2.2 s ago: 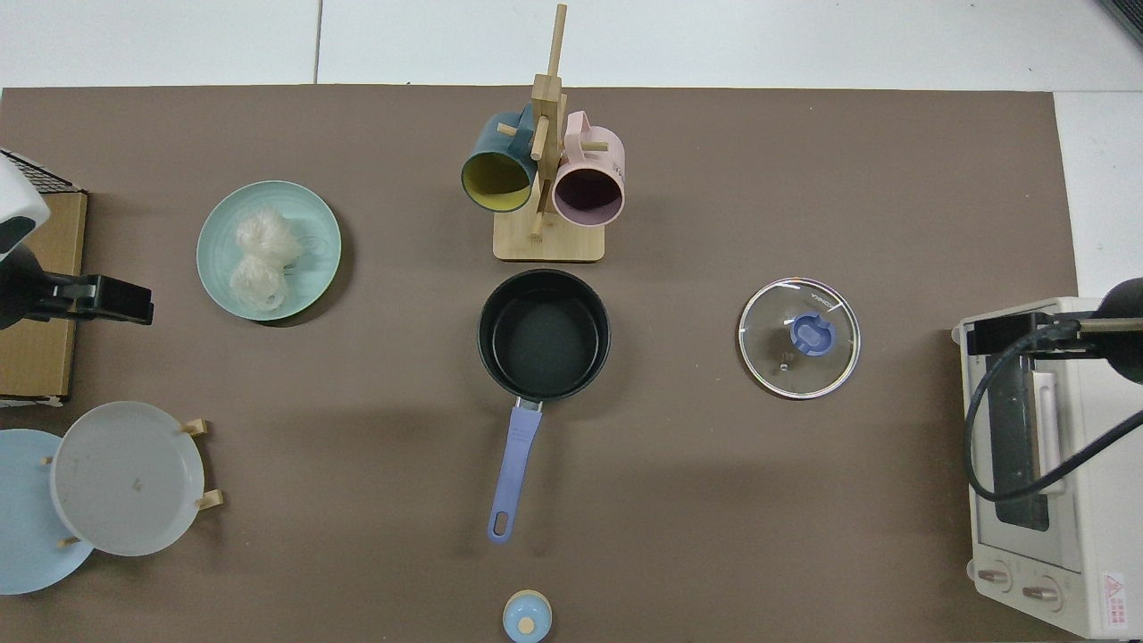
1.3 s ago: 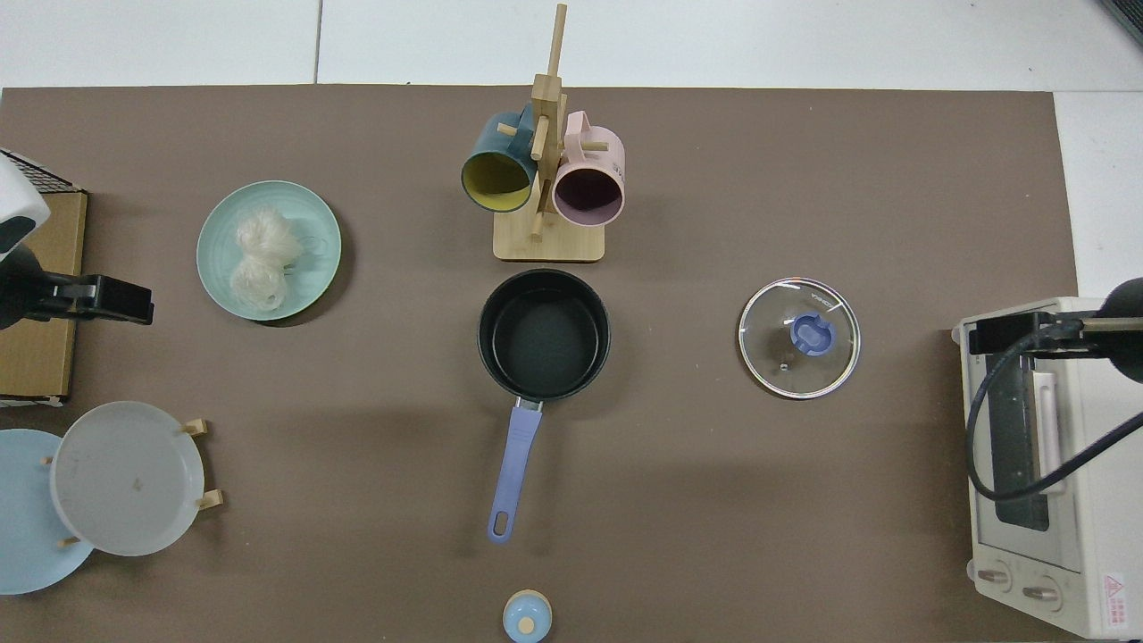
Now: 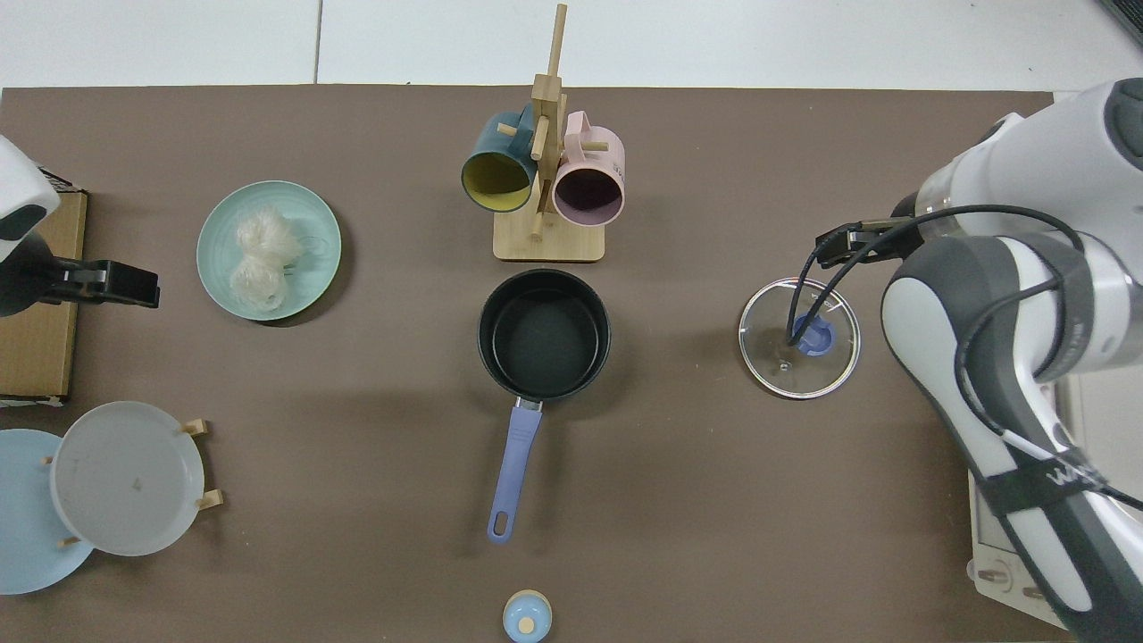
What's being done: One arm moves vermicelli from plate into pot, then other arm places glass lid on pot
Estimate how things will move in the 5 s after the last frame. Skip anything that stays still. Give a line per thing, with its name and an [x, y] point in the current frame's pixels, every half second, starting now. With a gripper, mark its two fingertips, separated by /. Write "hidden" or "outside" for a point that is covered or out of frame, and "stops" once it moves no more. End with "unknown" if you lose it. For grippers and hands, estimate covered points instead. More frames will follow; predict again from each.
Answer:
white vermicelli bundle: [264, 259] [264, 259] [264, 259] [264, 259] [264, 259] [305, 273] [399, 304] [514, 343] hidden [539, 341] [539, 341]
glass lid with blue knob: [798, 338] [798, 338] [798, 338] [798, 338] [798, 338] [800, 341] [806, 334] [823, 310] [853, 303] [857, 307] [787, 316]
robot's left gripper: [154, 298]/[63, 296] [203, 264]/[130, 263] [262, 244]/[194, 246] [289, 259]/[227, 263] [285, 262]/[252, 265] [282, 261]/[245, 265] [434, 300]/[395, 308] [549, 329]/[512, 338] [578, 353]/[546, 359] [569, 333]/[528, 343] [545, 322]/[470, 339]
robot's right gripper: [902, 260]/[827, 262] [844, 288]/[779, 290] [839, 314]/[777, 318] [840, 320]/[779, 328] [835, 328]/[785, 337] [831, 335]/[790, 343] [839, 326]/[796, 333] [851, 298]/[806, 306] [898, 298]/[846, 307] [899, 300]/[846, 310] [831, 306]/[779, 314]

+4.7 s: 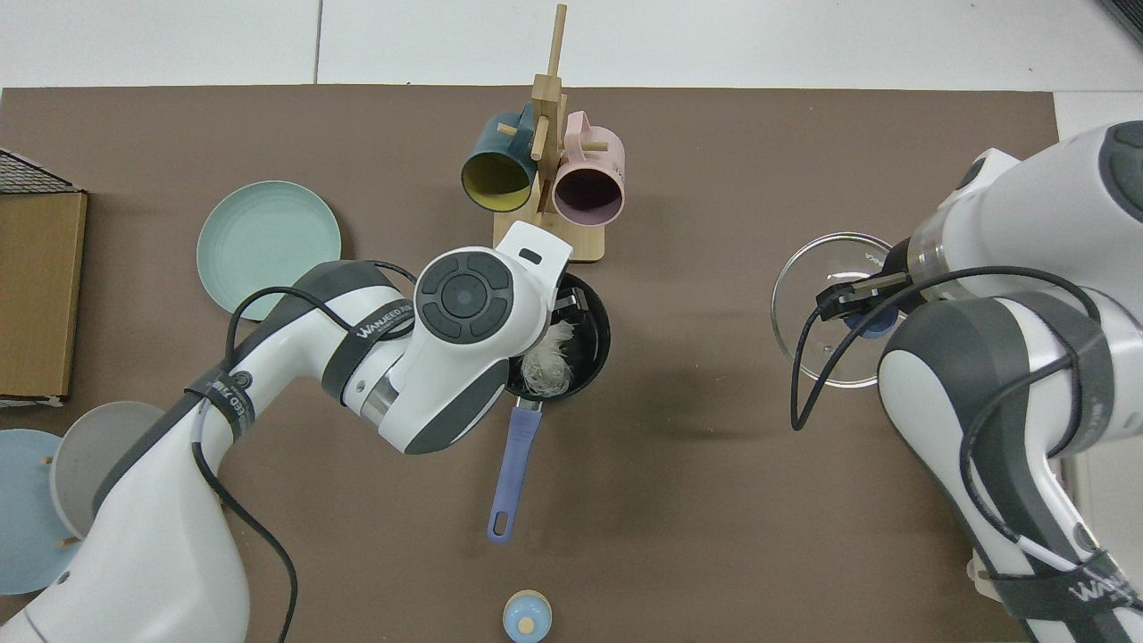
glass lid with blue knob: [850, 309] [739, 321] [654, 344] [580, 351] [534, 355] hidden hidden hidden hidden hidden [541, 334]
robot's left gripper: [563, 312]/[502, 331] [465, 307]/[380, 319] [234, 285]/[142, 287] [132, 304]/[40, 301] [138, 340]/[48, 334] [133, 334]/[41, 332] [139, 333]/[47, 331] stops
robot's right gripper: [888, 301]/[835, 312] [775, 315]/[723, 321] [677, 348]/[624, 350] [587, 352]/[535, 350] [572, 352]/[524, 349] [574, 340]/[527, 338] [574, 331]/[526, 327] stops

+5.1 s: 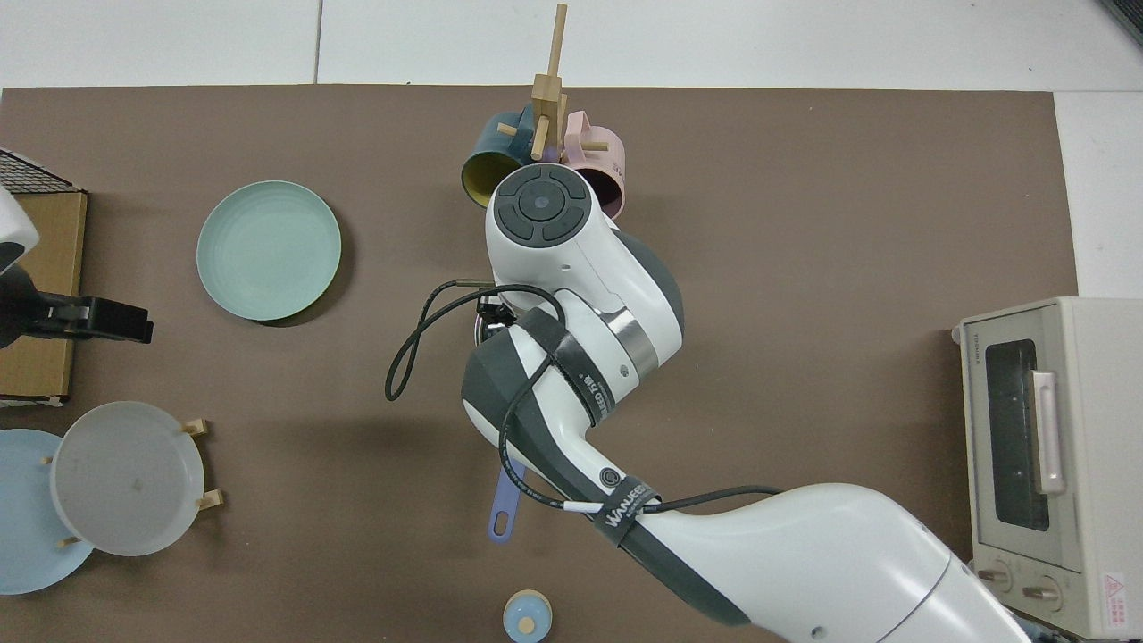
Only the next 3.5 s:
robot's right gripper: [570, 329]/[521, 325] [580, 328]/[511, 323] [591, 329]/[518, 326] [682, 272]/[601, 269] [875, 214]/[794, 219] [999, 219]/[908, 221] [1081, 285]/[980, 283] unknown

